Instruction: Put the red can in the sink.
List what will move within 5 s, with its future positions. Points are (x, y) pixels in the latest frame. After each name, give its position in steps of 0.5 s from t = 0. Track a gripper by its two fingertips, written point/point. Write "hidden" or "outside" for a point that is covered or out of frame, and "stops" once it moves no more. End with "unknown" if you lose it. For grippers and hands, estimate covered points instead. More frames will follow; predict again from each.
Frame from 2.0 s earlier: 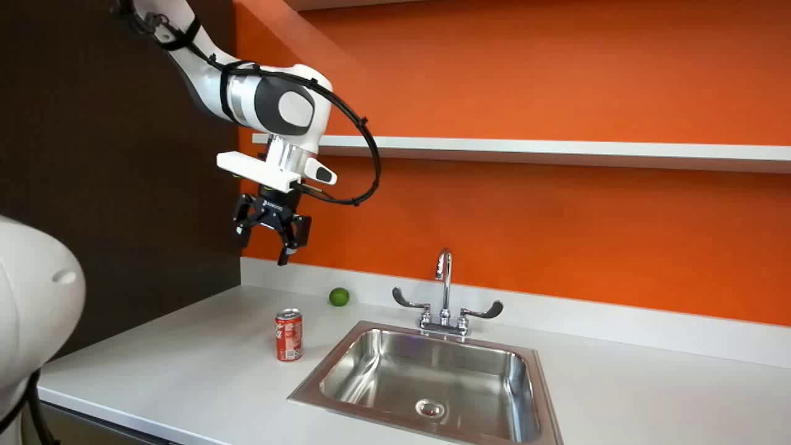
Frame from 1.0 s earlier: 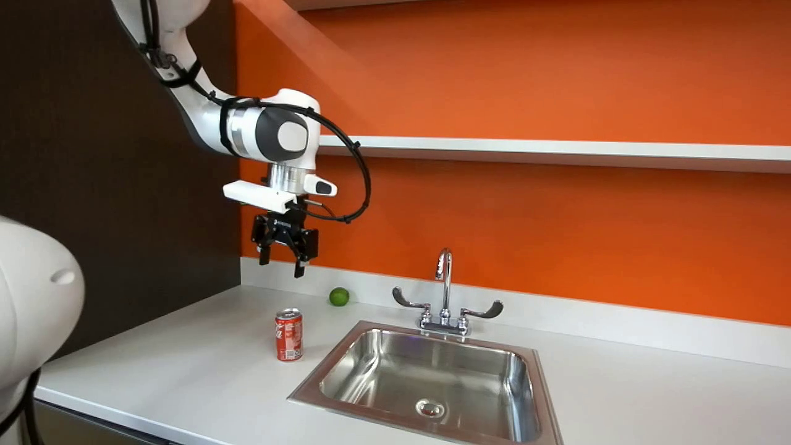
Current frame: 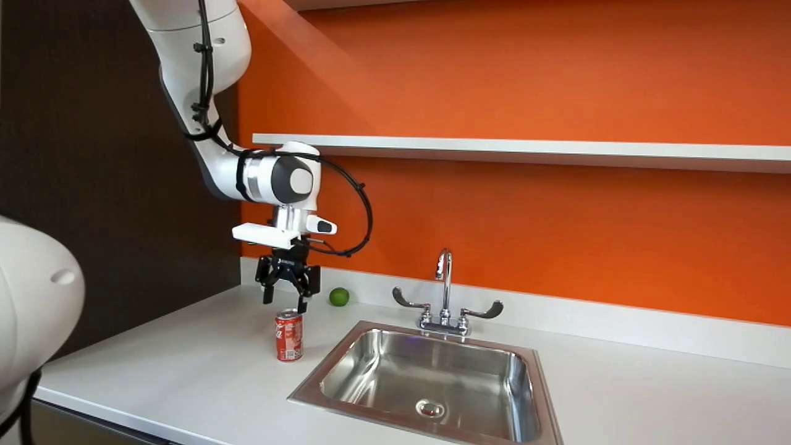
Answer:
red soda can: (289, 335) (289, 335) (289, 335) (289, 335) (289, 335) (289, 335) (289, 335) (288, 335) (292, 330) (297, 300) (315, 298)
gripper: (302, 311)/(269, 303) (304, 321)/(271, 313) (305, 326)/(273, 318) (305, 329)/(273, 321) (305, 330)/(273, 321) (303, 330)/(272, 320) (302, 332)/(272, 321) (298, 334)/(277, 327) (301, 328)/(281, 321) (305, 300)/(286, 291) (325, 300)/(306, 288)

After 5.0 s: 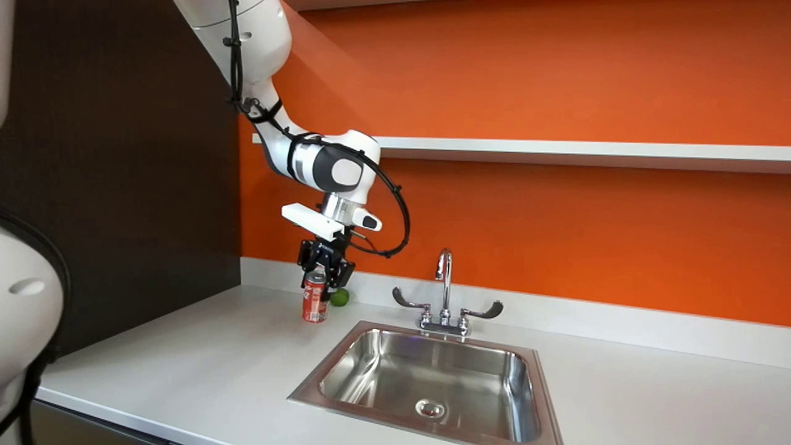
red soda can: (315, 298) (350, 313) (370, 336) (379, 351) (381, 366) (385, 382) (388, 393) stops
gripper: (325, 300)/(306, 288) (361, 318)/(342, 304) (382, 342)/(364, 326) (390, 356)/(371, 341) (389, 371)/(371, 355) (393, 389)/(375, 373) (396, 399)/(378, 384) (402, 397)/(380, 378) (407, 389)/(381, 367) (411, 366)/(384, 347) (399, 347)/(367, 332)

